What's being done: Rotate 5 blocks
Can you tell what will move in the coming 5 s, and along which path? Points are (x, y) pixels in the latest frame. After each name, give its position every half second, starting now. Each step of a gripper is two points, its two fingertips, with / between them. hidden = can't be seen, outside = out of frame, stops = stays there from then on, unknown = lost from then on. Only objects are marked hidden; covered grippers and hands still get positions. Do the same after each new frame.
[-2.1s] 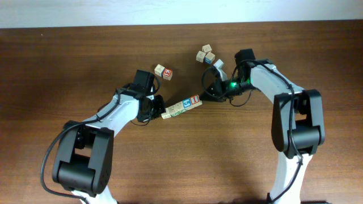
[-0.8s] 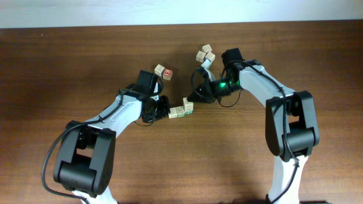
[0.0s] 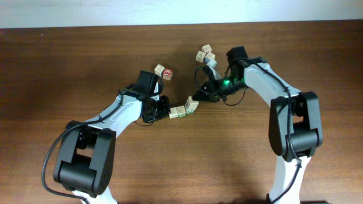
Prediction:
red letter E block: (173, 113) (181, 141) stops
green-sided picture block: (181, 111) (174, 126) (174, 126) (174, 126) (174, 126) hidden hidden hidden hidden (161, 105) (161, 105)
pale green-edged block: (189, 109) (187, 116) stops
red letter I block: (193, 103) (206, 103) (207, 103) (207, 103) (207, 103) (207, 103) (207, 103) (207, 103) (207, 103) (207, 103) hidden
robot's left gripper: (168, 113)/(168, 113) (170, 114)/(170, 114) (163, 95)/(163, 95) (166, 108)/(171, 107) (171, 122)/(181, 122) (167, 127)/(179, 126) (172, 118)/(177, 118) (164, 105)/(169, 104) (156, 106)/(168, 106) (147, 89)/(162, 87) (126, 86)/(146, 82)
robot's right gripper: (195, 99)/(195, 99) (206, 105)/(207, 105) (212, 96)/(212, 96) (216, 96)/(225, 96) (224, 93)/(234, 94) (224, 94)/(235, 95) (224, 95)/(235, 96) (218, 98)/(230, 98) (210, 102)/(221, 101) (203, 101)/(214, 101) (189, 117)/(196, 118)

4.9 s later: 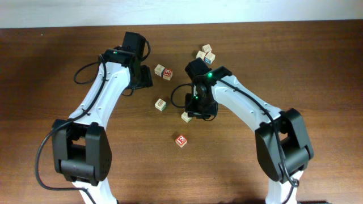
green-sided picture block: (161, 105) (161, 105) (161, 105) (161, 105) (161, 105) (163, 106) (165, 109) (167, 111) stops
pale green-edged block: (187, 116) (183, 111) (181, 108) (181, 108) (180, 107) (177, 107) (176, 107) (176, 107) (176, 107) (176, 107) (175, 110)
robot's left gripper: (126, 86)/(146, 82) (125, 86)/(146, 82) (123, 86)/(149, 81) (144, 86)/(145, 86) (149, 94)/(149, 94) (160, 101)/(160, 101) (173, 104)/(173, 104) (150, 86)/(150, 86) (134, 76)/(134, 76) (138, 93)/(138, 93) (139, 91)/(139, 91)
robot's right gripper: (189, 116)/(196, 117) (185, 117)/(192, 118) (177, 111)/(183, 112) (186, 105)/(190, 106) (189, 108)/(190, 108) (183, 109)/(184, 109) (181, 109)/(182, 109) (183, 106)/(184, 106) (180, 97)/(182, 97) (173, 102)/(175, 101) (171, 102)/(173, 102)

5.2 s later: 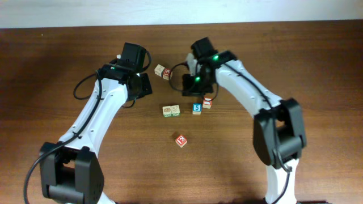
blue number 5 block: (196, 108) (196, 108) (194, 109) (193, 110) (192, 109) (185, 111) (184, 111) (184, 111) hidden hidden (183, 109)
robot's right gripper: (183, 95)/(186, 95) (202, 104)/(203, 104) (203, 110)/(204, 110) (197, 113)/(198, 113) (201, 107)/(202, 107) (192, 110)/(193, 110) (188, 108)/(188, 108) (187, 110)/(187, 110) (185, 118)/(185, 118) (184, 116)/(184, 116) (185, 119)/(185, 119)

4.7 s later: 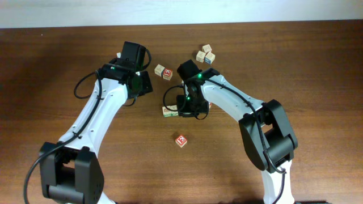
red letter I block: (207, 103) hidden (206, 103) (203, 103) (199, 104) (195, 105) (193, 110) (192, 111) hidden hidden hidden
robot's right gripper: (183, 116)/(184, 116) (199, 102)/(199, 102) (216, 100)/(216, 100) (207, 105)/(207, 105) (202, 100)/(203, 100) (198, 99)/(199, 99) (192, 104)/(192, 104) (198, 98)/(200, 98) (194, 119)/(194, 119) (197, 121)/(197, 121) (193, 117)/(195, 117)

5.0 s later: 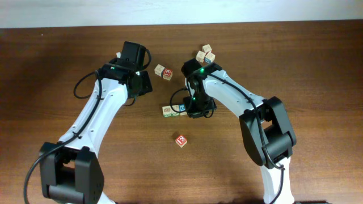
red letter E block: (181, 141) (181, 141) (181, 141) (181, 141) (183, 141) (194, 129) (204, 116) (204, 116) (205, 118) hidden hidden
robot's left gripper: (138, 88)/(139, 88) (138, 88)/(139, 88) (116, 87)/(119, 85) (114, 89)/(116, 87) (114, 89)/(116, 88) (114, 89)/(116, 88) (114, 89)/(116, 88) (114, 89)/(116, 88) (118, 89)/(120, 88) (120, 87)/(122, 86) (120, 86)/(122, 85)
robot's right gripper: (193, 117)/(195, 117) (194, 120)/(194, 120) (175, 133)/(185, 129) (177, 141)/(191, 135) (178, 142)/(186, 138) (188, 136)/(195, 132) (198, 111)/(206, 109) (196, 108)/(205, 106) (213, 108)/(217, 107) (211, 127)/(211, 127) (202, 120)/(202, 120)

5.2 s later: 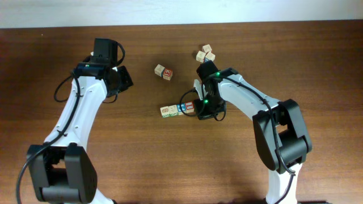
robot's left gripper: (120, 85)/(123, 84) (127, 85)/(129, 84) (130, 88)/(131, 88) (137, 87)/(139, 87) (137, 87)/(139, 87) (138, 103)/(138, 103) (148, 112)/(148, 112) (154, 112)/(154, 112) (156, 113)/(156, 113) stops
robot's right gripper: (201, 118)/(201, 118) (198, 114)/(199, 114) (201, 107)/(201, 107) (207, 105)/(207, 105) (199, 106)/(199, 106) (200, 104)/(200, 104) (199, 102)/(199, 102) (198, 102)/(198, 102) (198, 103)/(198, 103) (198, 103)/(198, 103) (211, 95)/(211, 95)

